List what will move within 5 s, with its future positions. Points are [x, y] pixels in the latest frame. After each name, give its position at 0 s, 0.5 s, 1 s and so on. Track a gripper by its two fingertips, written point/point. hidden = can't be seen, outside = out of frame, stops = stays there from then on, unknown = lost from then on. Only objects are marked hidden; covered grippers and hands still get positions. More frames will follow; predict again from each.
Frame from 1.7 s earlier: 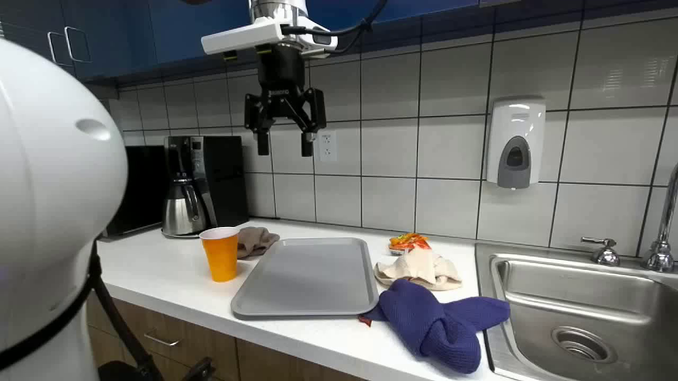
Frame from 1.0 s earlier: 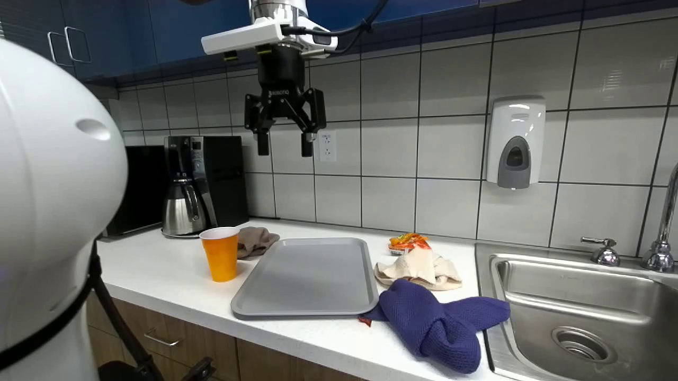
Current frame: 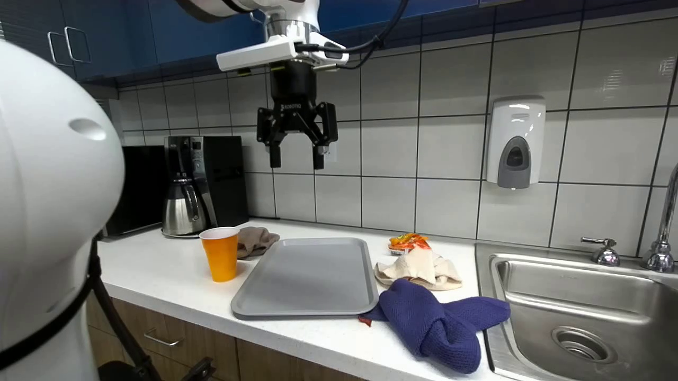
gripper: [320, 170]/[279, 168] [345, 190]/[300, 190] [364, 207]/[313, 207] [387, 221]/[331, 221] [422, 239]/[364, 239] [449, 264]/[397, 268] [461, 292]/[415, 301] [467, 308]/[424, 318] [459, 314]/[417, 322] stops

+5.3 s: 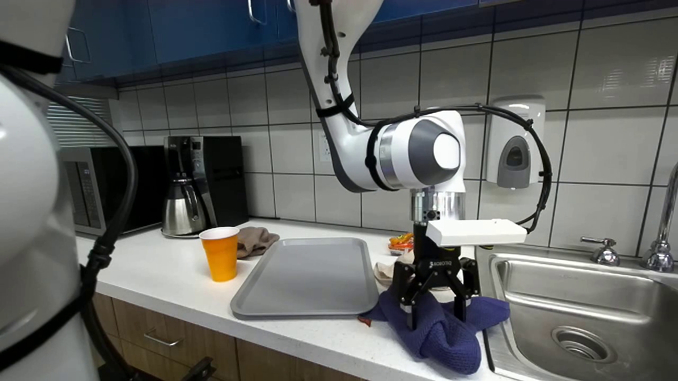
dark blue knitted cloth: [435, 324] [436, 326] [440, 325] [443, 324] [449, 314] [456, 296] [453, 275] [435, 254] [420, 238] [406, 230] [390, 228]
gripper: [458, 321]/[415, 329] [452, 334]/[408, 342] [451, 342]/[426, 347] [444, 345]/[441, 346] [466, 326]/[462, 327] [470, 291]/[467, 293] [463, 260]/[460, 262] [448, 230]/[446, 233] [433, 213]/[430, 216] [417, 202]/[415, 204] [401, 200]/[399, 203]

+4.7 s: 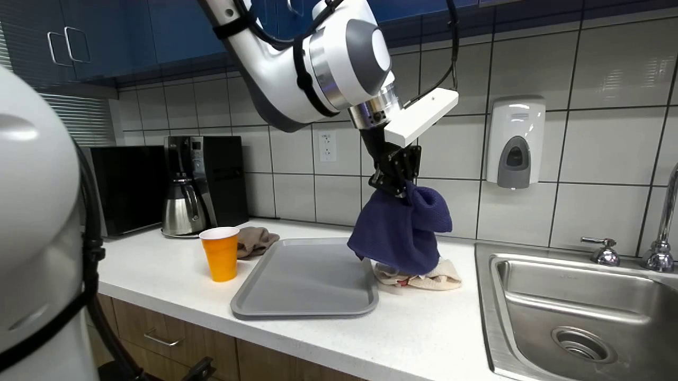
dark blue knitted cloth: [399, 229] [382, 227] [361, 232] [339, 238] [330, 244] [324, 250] [321, 257] [318, 263] [317, 270] [317, 277] [317, 282]
gripper: [411, 202]/[409, 204] [390, 200]/[388, 202] [353, 206]/[351, 208] [341, 211]/[339, 213] [335, 217]/[333, 218] [328, 221]/[325, 223] [324, 232]/[322, 233] [326, 243]/[323, 244] [326, 253]/[323, 254] [329, 265]/[326, 266] [334, 275]/[327, 277]

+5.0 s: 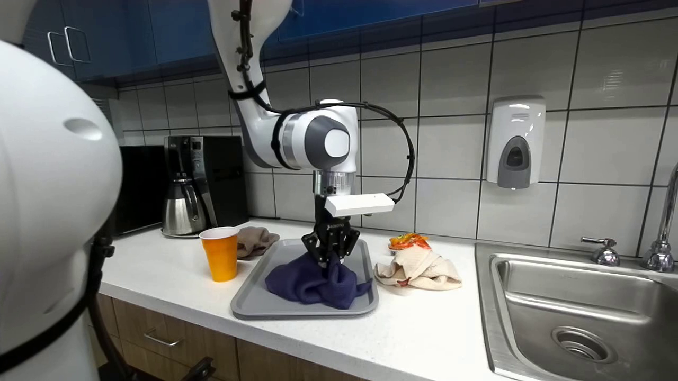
gripper: [334, 275]/[327, 277] [350, 265]/[326, 275] [357, 245]/[328, 258] [370, 243]/[335, 253] [391, 240]/[352, 246] [402, 235]/[361, 236] [411, 239]/[371, 239] [411, 239]/[372, 239] [413, 236]/[374, 236] [421, 236]/[382, 236] [433, 244]/[395, 242]

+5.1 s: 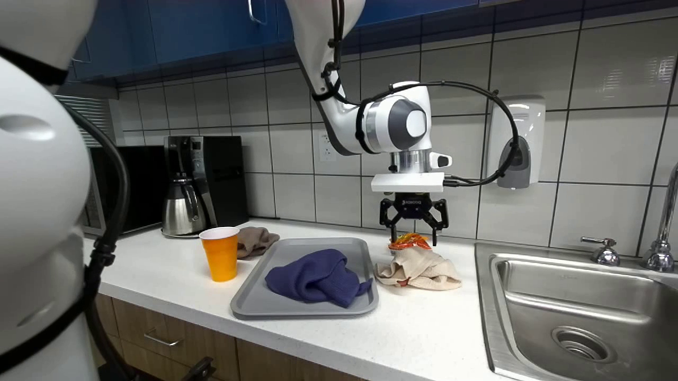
cream cloth: [418, 270] [418, 270] [418, 271] [418, 272] [417, 272] [416, 272] [416, 269] [416, 260] [414, 246] [410, 230] [395, 221]
gripper: [434, 245]/[396, 243] [438, 255]/[401, 252] [444, 263]/[408, 260] [447, 272]/[411, 269] [440, 273]/[417, 272] [431, 274]/[427, 274] [432, 269]/[428, 269] [428, 251]/[425, 251] [425, 229]/[421, 229] [418, 210]/[414, 211] [402, 200]/[399, 201]

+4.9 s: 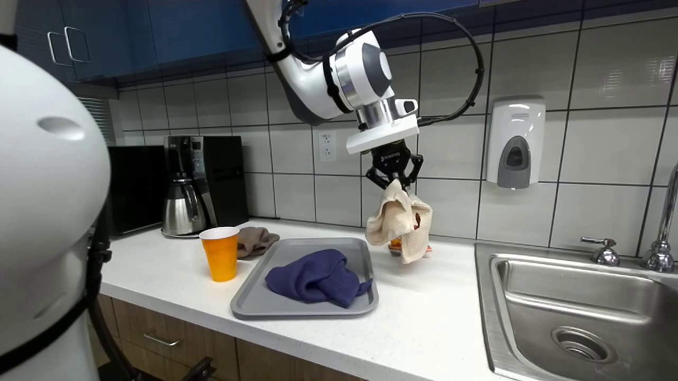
cream cloth: [400, 221] [381, 219] [361, 216] [343, 218] [332, 228] [322, 239] [324, 248] stops
gripper: [407, 202]/[404, 203] [387, 198]/[384, 199] [368, 197]/[364, 198] [347, 198]/[344, 199] [331, 204]/[327, 205] [327, 222]/[324, 223] [327, 239]/[323, 240] [330, 243]/[325, 244] [337, 235]/[315, 241] [340, 225]/[308, 234] [338, 215]/[306, 225]

